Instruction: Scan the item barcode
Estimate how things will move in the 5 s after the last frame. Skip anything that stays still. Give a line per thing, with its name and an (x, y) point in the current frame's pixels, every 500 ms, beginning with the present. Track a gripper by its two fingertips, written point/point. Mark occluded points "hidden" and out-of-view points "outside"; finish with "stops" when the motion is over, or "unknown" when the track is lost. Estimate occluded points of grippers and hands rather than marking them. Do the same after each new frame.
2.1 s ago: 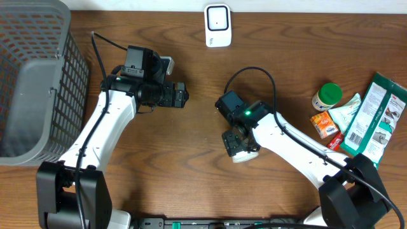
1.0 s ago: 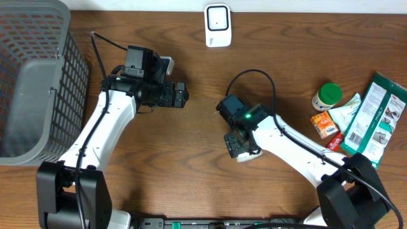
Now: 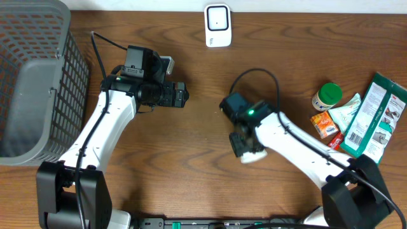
white tub with blue label: (251, 147) (258, 132) (266, 117) (270, 110) (272, 104) (275, 98) (279, 91) (282, 85) (276, 71) (299, 78) (321, 93)
robot's left gripper: (160, 91)/(187, 94) (152, 79)/(179, 78) (131, 76)/(158, 69) (114, 76)/(143, 68) (107, 76)/(137, 68) stops
robot's right gripper: (239, 148)/(259, 142) (245, 131)/(260, 128) (267, 116)/(271, 117) (273, 113)/(276, 115) (274, 110)/(275, 115) (295, 88)/(289, 99) (324, 74)/(320, 84) (275, 80)/(289, 91) (267, 68)/(289, 76) (290, 75)/(314, 85) (317, 94)/(340, 107)

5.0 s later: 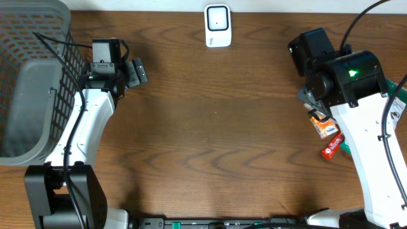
white tub with blue label: (321, 93) hidden hidden (282, 69) (255, 53) (247, 11) (231, 4) (221, 10) (215, 14) (206, 21) (209, 19)
robot's right gripper: (317, 94)/(340, 107) (328, 88)/(349, 106) (327, 87)/(348, 105) (267, 67)/(290, 75) (244, 49)/(265, 53) (235, 14)/(256, 15) (220, 6)/(237, 9) (215, 10)/(230, 17) (211, 15)/(223, 26) (201, 16)/(212, 29) (208, 12)/(218, 25)

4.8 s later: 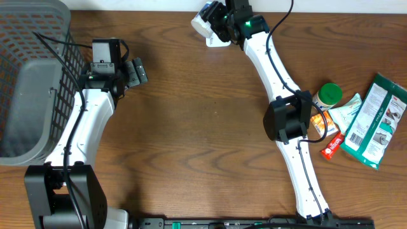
white tub with blue label: (207, 20) (212, 16) (225, 23) (258, 67) (291, 103) (320, 112) (350, 120) (369, 127) (358, 126) (359, 128) (360, 129)
robot's right gripper: (204, 15)/(215, 28) (209, 12)/(220, 26) (220, 20)/(237, 29) (253, 55)/(274, 55) (287, 115)/(309, 115) (359, 115)/(383, 128) (384, 131)/(401, 148) (362, 118)/(376, 134) (349, 111)/(367, 132) (346, 109)/(370, 132) (343, 105)/(365, 126)

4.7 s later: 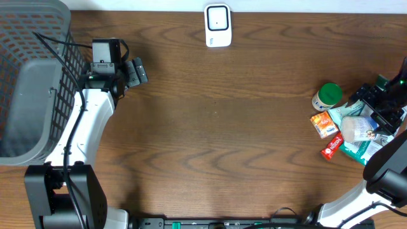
robot's right gripper: (347, 107)/(371, 131) (334, 91)/(357, 108) (298, 86)/(326, 88) (297, 87)/(325, 88) (297, 87)/(325, 88) (298, 87)/(326, 88) (318, 58)/(354, 53) (354, 90)/outside (324, 169)/(380, 156) (303, 142)/(350, 130) (312, 122)/(356, 121)

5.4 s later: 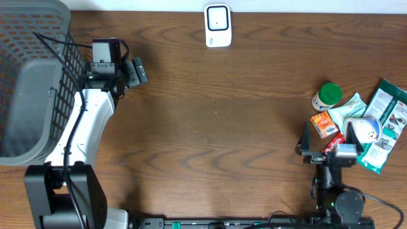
robot's left gripper: (106, 76)/(136, 68) (106, 76)/(136, 68) (106, 76)/(136, 68) (106, 76)/(136, 68) (106, 77)/(136, 69) (64, 58)/(104, 45) (48, 107)/(93, 93) (29, 173)/(77, 156) (41, 183)/(84, 166) (32, 144)/(74, 130) (51, 128)/(89, 122)
robot's right gripper: (305, 123)/(344, 124) (296, 131)/(331, 130) stops

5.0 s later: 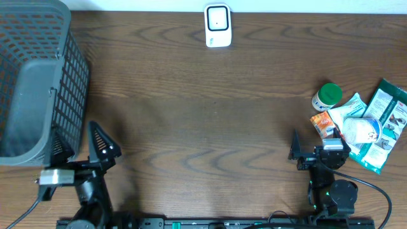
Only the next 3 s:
robot's left gripper: (51, 128)/(89, 122) (71, 128)/(103, 120) (88, 138)/(117, 127) (94, 133)/(129, 130) stops

